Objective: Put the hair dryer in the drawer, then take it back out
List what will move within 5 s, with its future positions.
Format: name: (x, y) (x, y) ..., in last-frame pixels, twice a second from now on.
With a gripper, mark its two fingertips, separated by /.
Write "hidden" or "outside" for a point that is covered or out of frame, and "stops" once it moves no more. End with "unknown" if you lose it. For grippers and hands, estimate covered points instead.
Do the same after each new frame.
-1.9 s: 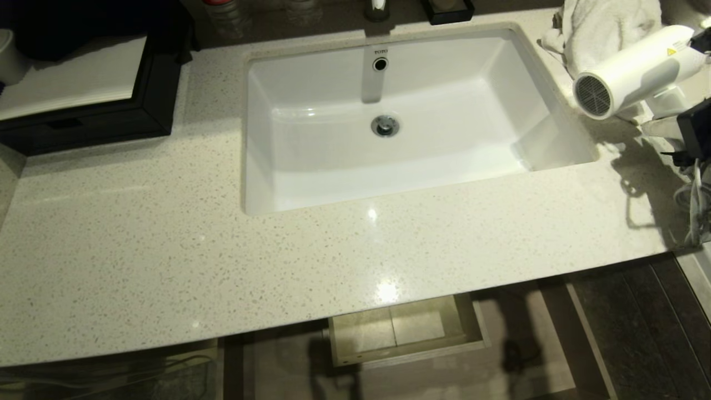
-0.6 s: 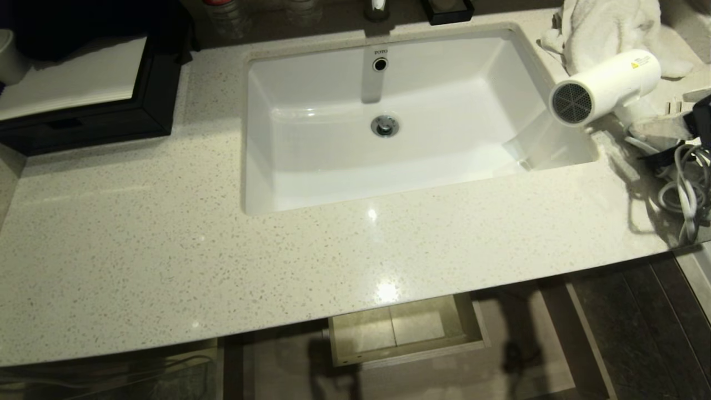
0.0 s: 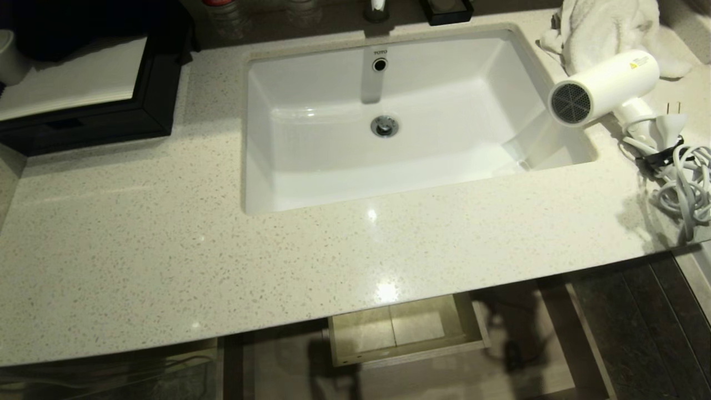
white hair dryer with cord: (631, 113) (630, 111) (610, 81) (588, 51) (570, 23) (564, 7) (569, 4) (579, 4) hidden hidden hidden
light wooden drawer: (409, 350) (409, 349) (405, 331) (404, 311) (401, 292) (398, 268) (397, 247) (397, 239) (399, 233) (401, 227) (406, 239)

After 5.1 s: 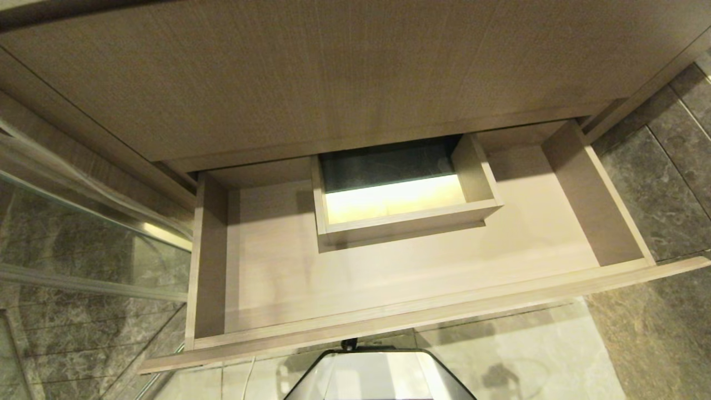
light wooden drawer: (407, 240) (412, 251) (414, 256) (414, 260) (414, 261) (414, 261) (411, 252) (405, 234) (395, 200) (391, 189) (390, 186)
robot's right gripper: outside outside outside outside (706, 325)/(708, 325) (709, 344)/(710, 344) (693, 331)/(694, 330) (654, 288)/(655, 288) (616, 213)/(618, 212) (618, 203)/(619, 203) (606, 195)/(607, 194)

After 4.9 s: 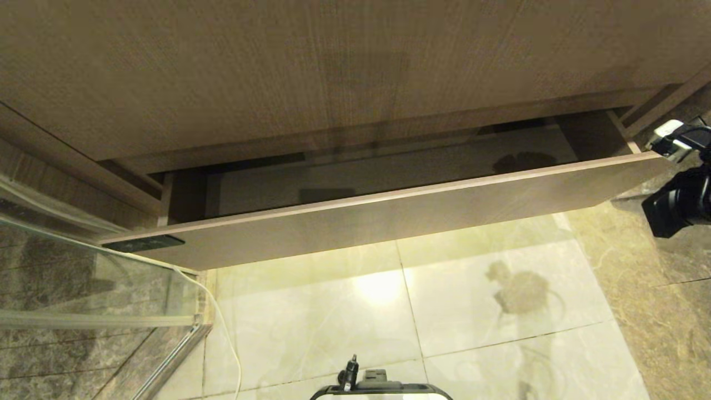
light wooden drawer: (390, 186) (389, 182) (387, 166) (387, 159) stops
robot's right gripper: (612, 202)/(613, 202) (594, 173)/(595, 172) (584, 141)/(585, 140) (588, 183)/(589, 182) (625, 219)/(626, 218) (688, 334)/(689, 333) outside outside outside stops

